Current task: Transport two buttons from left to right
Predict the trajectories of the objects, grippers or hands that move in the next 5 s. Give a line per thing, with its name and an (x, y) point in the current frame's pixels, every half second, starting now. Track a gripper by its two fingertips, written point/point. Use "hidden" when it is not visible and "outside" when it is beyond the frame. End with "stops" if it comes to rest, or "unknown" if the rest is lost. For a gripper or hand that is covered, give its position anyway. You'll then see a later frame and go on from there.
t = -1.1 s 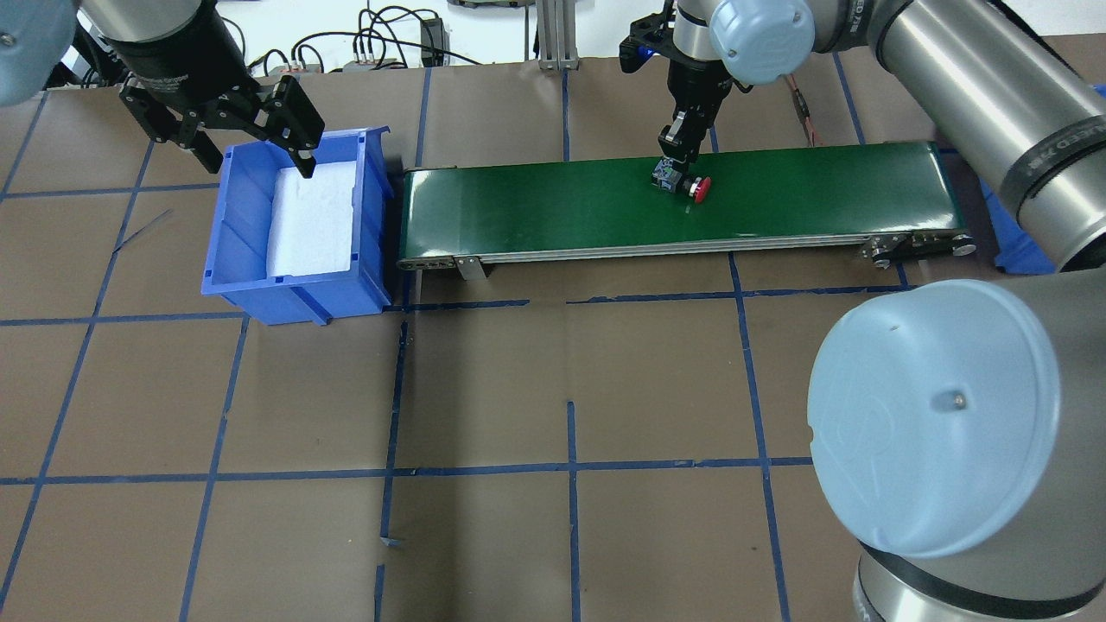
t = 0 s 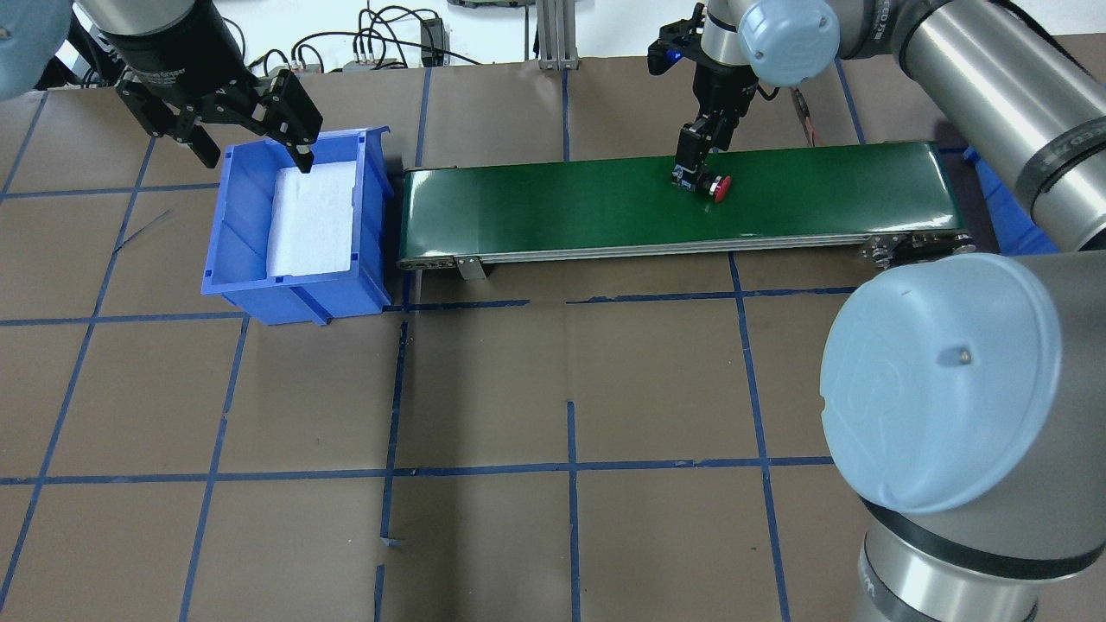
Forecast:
red-capped push button: (702, 180) (712, 179) (722, 177) (740, 166) (783, 154) (939, 146) (1074, 141) (1103, 135) (1098, 136) (1083, 146) (1070, 157)
robot's right gripper: (691, 181)/(720, 150) (685, 182)/(714, 152) (688, 175)/(711, 148) (711, 155)/(722, 142) (745, 138)/(756, 125) (918, 109)/(934, 98) (1053, 114)/(1073, 105) (1092, 112)/outside (1087, 106)/outside (1057, 128)/(1075, 121) (1050, 133)/(1069, 126)

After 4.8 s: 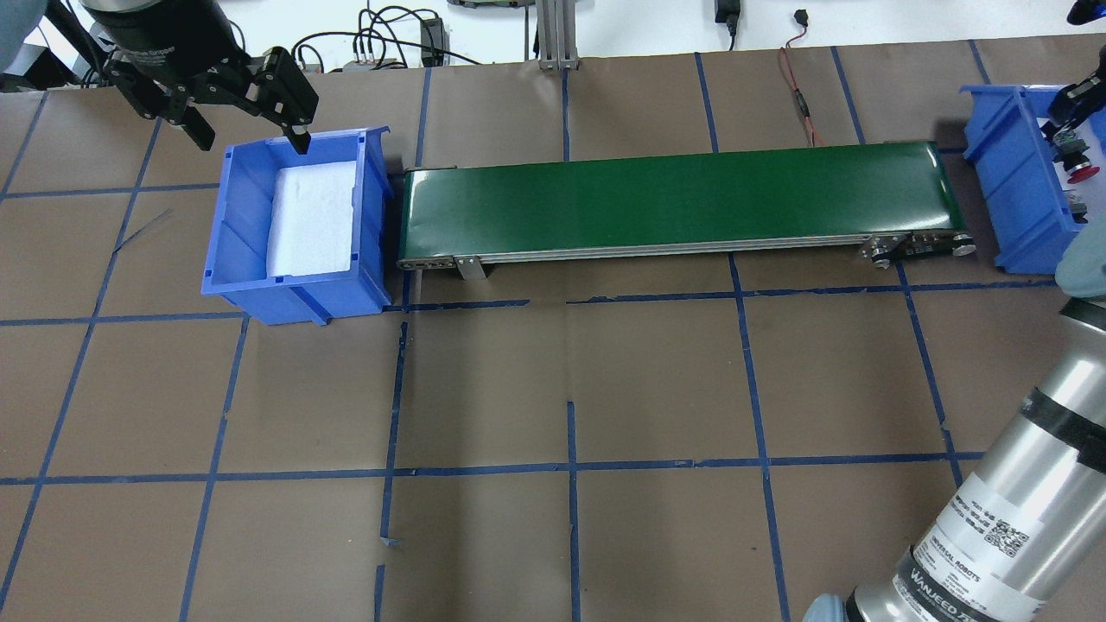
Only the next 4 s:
robot's right gripper: (1053, 131)/(1071, 124) (1046, 134)/(1065, 127) (1050, 130)/(1074, 121) (1062, 91)/(1097, 76) (945, 21)/outside (801, 18)/outside (738, 91)/(804, 83) (753, 136)/(826, 129) (769, 138)/(850, 128)

